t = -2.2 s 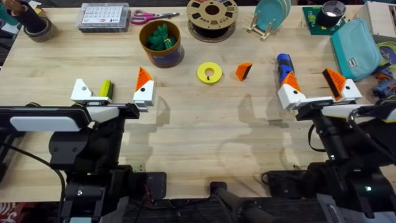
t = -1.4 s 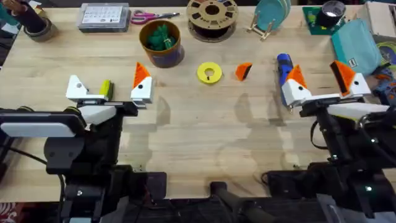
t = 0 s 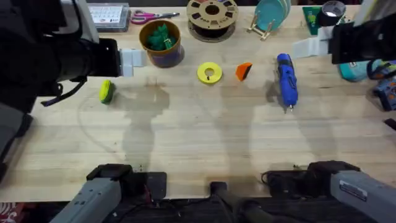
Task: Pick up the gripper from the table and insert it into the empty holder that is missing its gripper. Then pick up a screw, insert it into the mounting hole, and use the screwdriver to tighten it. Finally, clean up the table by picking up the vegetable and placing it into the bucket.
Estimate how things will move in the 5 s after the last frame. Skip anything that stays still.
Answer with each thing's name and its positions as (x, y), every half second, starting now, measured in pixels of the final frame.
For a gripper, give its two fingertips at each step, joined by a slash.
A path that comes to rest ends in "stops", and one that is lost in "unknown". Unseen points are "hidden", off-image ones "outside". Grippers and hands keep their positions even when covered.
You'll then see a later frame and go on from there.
yellow and green toy corn: (106, 92) (106, 92) (106, 92) (104, 92) (101, 93) stops
left gripper: (87, 58)/(144, 63) (79, 68)/(134, 70) (72, 78)/(125, 78) (74, 83)/(116, 83) (83, 84)/(109, 87) (83, 77)/(100, 80) (72, 56)/(91, 60) (63, 41)/(93, 44) (56, 29)/(100, 32) (49, 17)/(108, 19) (55, 13)/(120, 14)

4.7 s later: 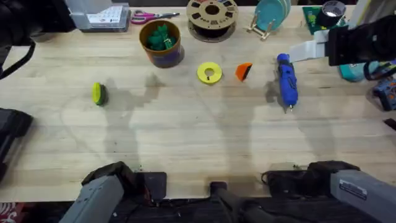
left gripper: (46, 12)/(111, 14) (61, 13)/(125, 15) (73, 16)/(139, 11) (77, 27)/(149, 35) (86, 52)/(155, 58) (100, 61)/(166, 71) (131, 71)/(188, 99) (153, 79)/(200, 120) (159, 85)/(203, 128) (165, 90)/(204, 134) (165, 90)/(204, 134)

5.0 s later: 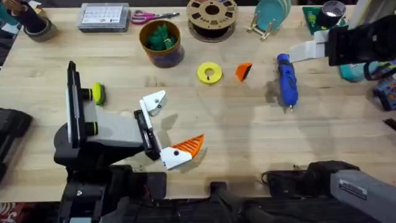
orange gripper finger piece: (244, 71) (244, 71) (244, 71) (244, 71) (244, 71) (244, 71) (244, 71) (244, 71) (245, 71) (237, 65) (223, 55)
right gripper: (290, 61)/(333, 59) (290, 59)/(333, 57) (291, 57)/(334, 53) (276, 54)/(317, 43) (249, 58)/(285, 45) (241, 64)/(272, 51) (236, 71)/(263, 60) (234, 76)/(255, 67) (240, 73)/(250, 70) (234, 65)/(239, 66) (222, 54)/(226, 56)

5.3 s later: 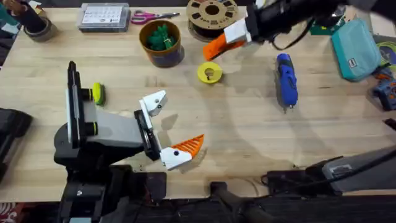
orange gripper finger piece: (215, 49) (202, 62) (202, 76) (200, 87) (191, 95) (182, 102) (186, 105) (182, 106) (179, 108) (178, 105) (176, 106)
right gripper: (214, 47)/(218, 51) (206, 58)/(208, 64) (207, 71)/(209, 78) (206, 82)/(207, 89) (196, 89)/(198, 95) (187, 95)/(190, 102) (191, 99)/(193, 107) (187, 100)/(189, 108) (183, 102)/(186, 110) (183, 99)/(185, 108) (180, 100)/(183, 108)

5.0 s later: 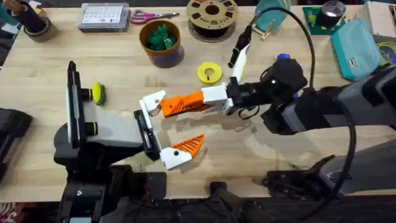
orange gripper finger piece: (176, 106) (175, 107) (174, 108) (173, 109) (171, 106) (168, 102) (166, 101) (167, 102) stops
left gripper: (165, 90)/(204, 134) (165, 90)/(204, 134) (164, 90)/(204, 134) (164, 90)/(204, 134) (163, 89)/(203, 132) (162, 88)/(202, 130) (161, 88)/(202, 129) (181, 98)/(203, 132) (188, 102)/(204, 134) stops
right gripper: (180, 100)/(183, 108) (180, 100)/(183, 109) (179, 102)/(182, 110) (178, 102)/(181, 111) (176, 100)/(179, 108) (168, 95)/(173, 104) (164, 93)/(169, 102) (162, 92)/(169, 106) (160, 92)/(168, 109) (177, 81)/(183, 99) (200, 67)/(203, 87)

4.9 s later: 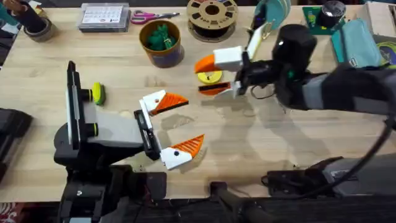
right gripper: (194, 69)/(199, 89) (223, 60)/(223, 79) (231, 66)/(246, 79) (252, 55)/(275, 54) (250, 62)/(282, 53) (247, 65)/(280, 55) (231, 79)/(265, 65) (220, 84)/(252, 68) (211, 86)/(242, 68) (203, 90)/(231, 72) (202, 92)/(225, 75)

